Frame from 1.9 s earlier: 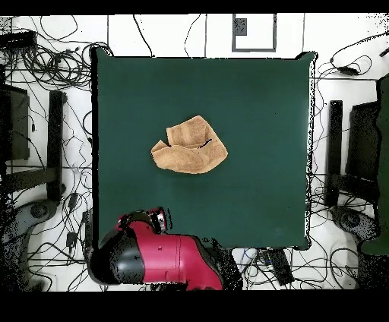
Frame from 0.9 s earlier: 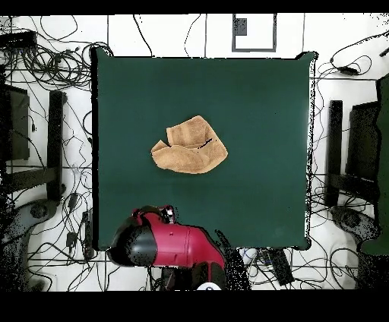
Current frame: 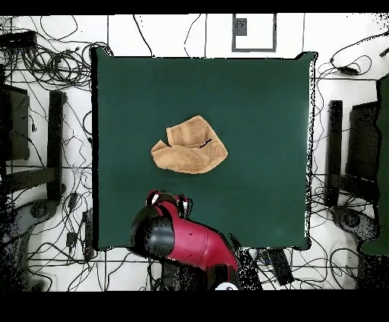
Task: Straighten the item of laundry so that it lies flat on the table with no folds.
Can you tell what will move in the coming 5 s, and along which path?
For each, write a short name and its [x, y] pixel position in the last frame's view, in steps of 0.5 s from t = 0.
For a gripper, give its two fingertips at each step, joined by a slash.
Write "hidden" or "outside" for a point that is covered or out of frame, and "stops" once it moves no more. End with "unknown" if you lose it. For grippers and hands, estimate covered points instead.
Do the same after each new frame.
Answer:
red robot arm gripper: [167, 197]/[179, 200] [171, 193]/[182, 199] [174, 194]/[185, 200] [178, 196]/[189, 203] [182, 198]/[192, 206] [184, 195]/[194, 203] [188, 185]/[198, 193] [192, 174]/[202, 182] [194, 170]/[204, 178] [190, 171]/[201, 179] [186, 171]/[196, 179]

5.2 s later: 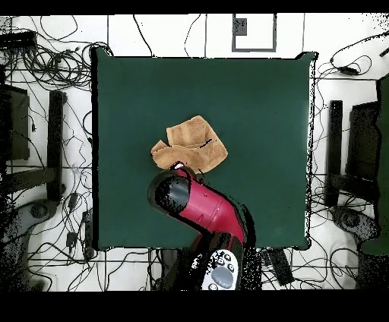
red robot arm gripper: [183, 170]/[194, 177] [187, 162]/[198, 170] [187, 155]/[198, 162] [189, 148]/[200, 155] [189, 142]/[200, 149] [188, 137]/[199, 145] [187, 137]/[198, 144] [187, 135]/[198, 142] [189, 134]/[200, 141] stops

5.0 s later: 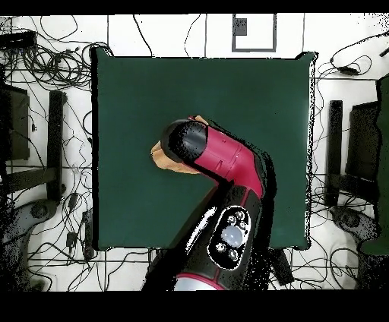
red robot arm gripper: [191, 134]/[202, 142] [198, 137]/[208, 144] [202, 139]/[213, 146] [200, 139]/[211, 147] [198, 140]/[209, 147] [198, 138]/[208, 145] [197, 138]/[208, 145] [195, 137]/[206, 145] stops

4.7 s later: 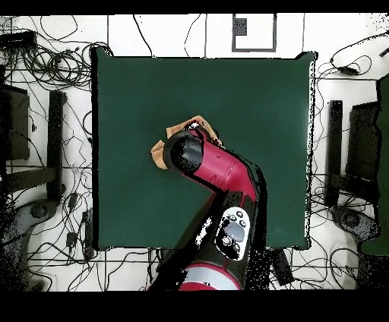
tan towel: [191, 147] [191, 147] [191, 147] [191, 147] [191, 147] [191, 147] [193, 148] [195, 148] [195, 149] [195, 149] [202, 151]
red robot arm gripper: [194, 138]/[205, 145] [193, 141]/[204, 149] [193, 145]/[202, 151] [196, 148]/[200, 150] [197, 148]/[200, 150] [201, 148]/[203, 150] [210, 150]/[212, 152] [217, 152]/[219, 154] [218, 152]/[221, 154] [217, 152]/[219, 154] [231, 155]/[234, 156]

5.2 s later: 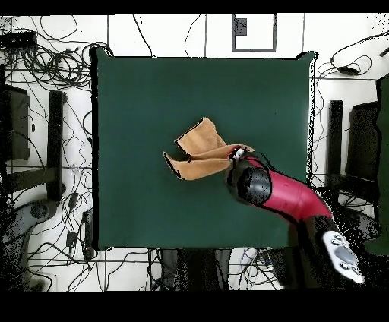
tan towel: [206, 152] [237, 157] [252, 150] stops
red robot arm gripper: [241, 156]/[243, 158] [282, 168]/[285, 170] [293, 169]/[295, 171] [285, 166]/[288, 168] [281, 166]/[283, 168] [281, 166]/[283, 168] [280, 166]/[285, 171] [279, 171]/[286, 179] [280, 171]/[286, 180] [276, 167]/[282, 178] [264, 159]/[269, 170]

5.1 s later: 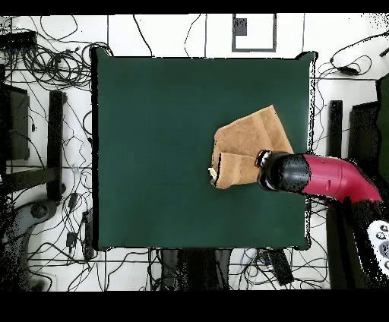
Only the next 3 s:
red robot arm gripper: [263, 159]/[268, 170] [254, 153]/[260, 164] [251, 151]/[257, 162] [252, 151]/[257, 161] [260, 153]/[266, 164] [286, 164]/[291, 175] [314, 175]/[318, 186]

